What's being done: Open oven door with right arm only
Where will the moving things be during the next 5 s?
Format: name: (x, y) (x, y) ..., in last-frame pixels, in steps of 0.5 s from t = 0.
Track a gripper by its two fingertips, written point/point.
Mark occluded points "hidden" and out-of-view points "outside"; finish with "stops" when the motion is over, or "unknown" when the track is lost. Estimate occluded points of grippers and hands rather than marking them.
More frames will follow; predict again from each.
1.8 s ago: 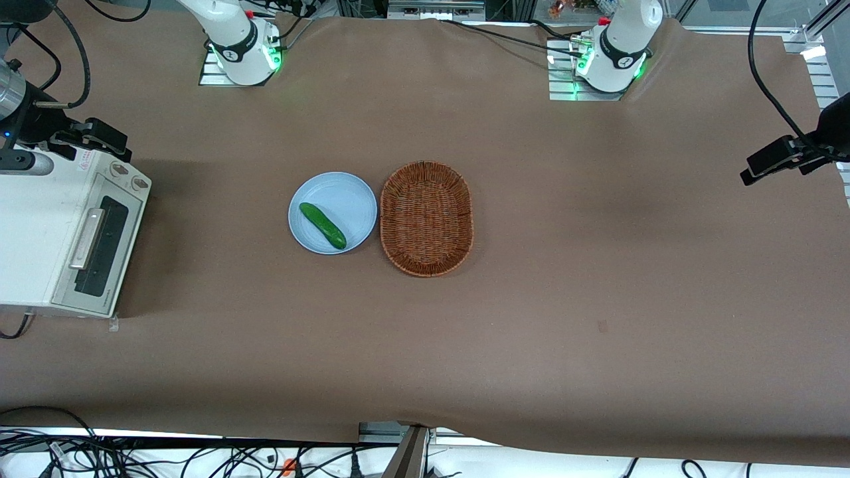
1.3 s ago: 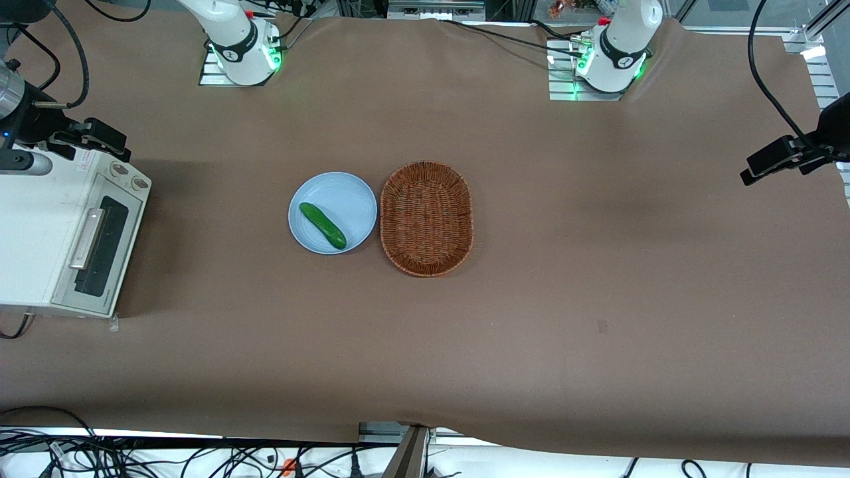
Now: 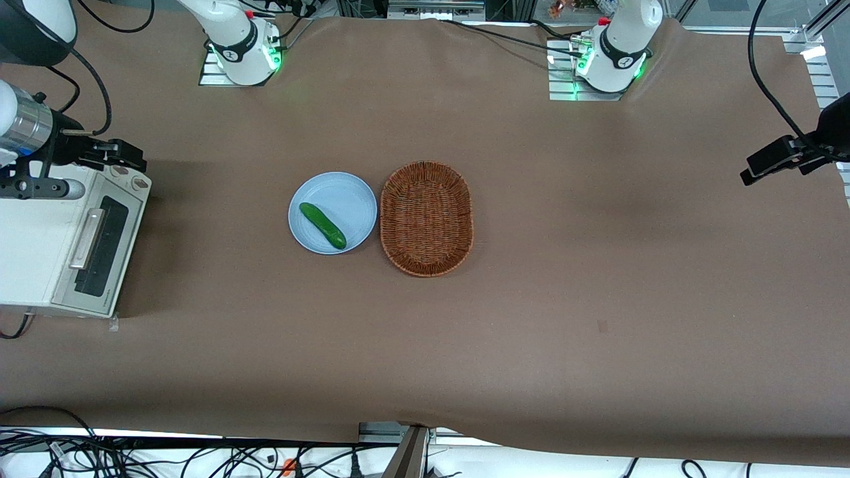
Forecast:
gripper: (102, 166)/(143, 167) (128, 165)/(132, 165) (126, 164)/(127, 164) (108, 171)/(109, 171) (112, 197)/(113, 197) (103, 215)/(103, 215) (90, 222)/(91, 222) (83, 223)/(83, 223) (83, 224)/(83, 224) (83, 224)/(84, 224) (96, 226)/(97, 226)

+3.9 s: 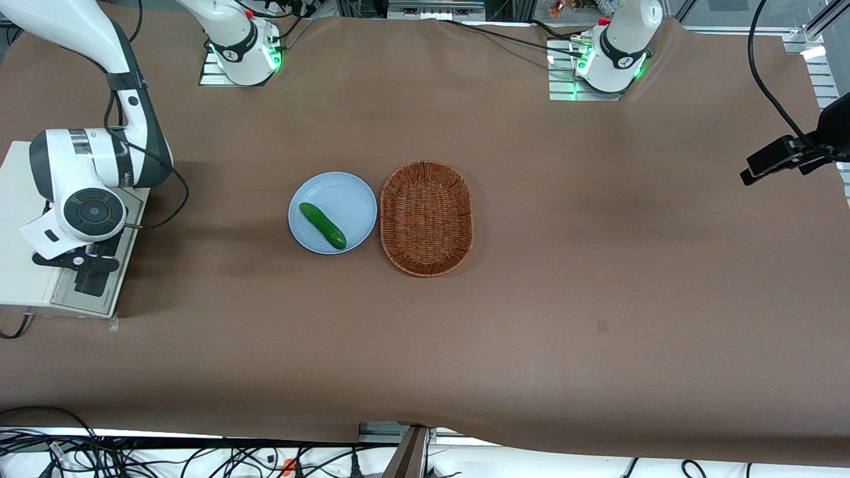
oven door with glass window: (101, 247) (105, 247) (109, 247) (115, 247) (127, 248) (139, 251) (150, 255) (155, 257) stops
gripper: (83, 224)/(83, 224) (83, 224)/(84, 224) (94, 226)/(95, 226) (116, 230)/(116, 230) (143, 237)/(143, 237) (160, 242)/(161, 242) (183, 250)/(184, 250) (191, 252)/(192, 252) (196, 237)/(197, 237) (222, 230)/(223, 230) (194, 234)/(212, 237)

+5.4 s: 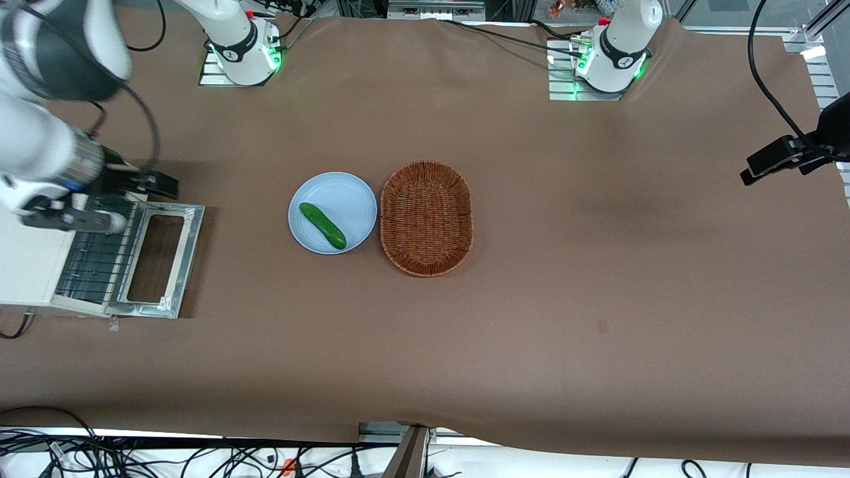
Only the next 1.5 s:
gripper: (127, 192)/(172, 195) (76, 177)/(123, 174) (53, 154)/(106, 151) (68, 149)/(120, 148)

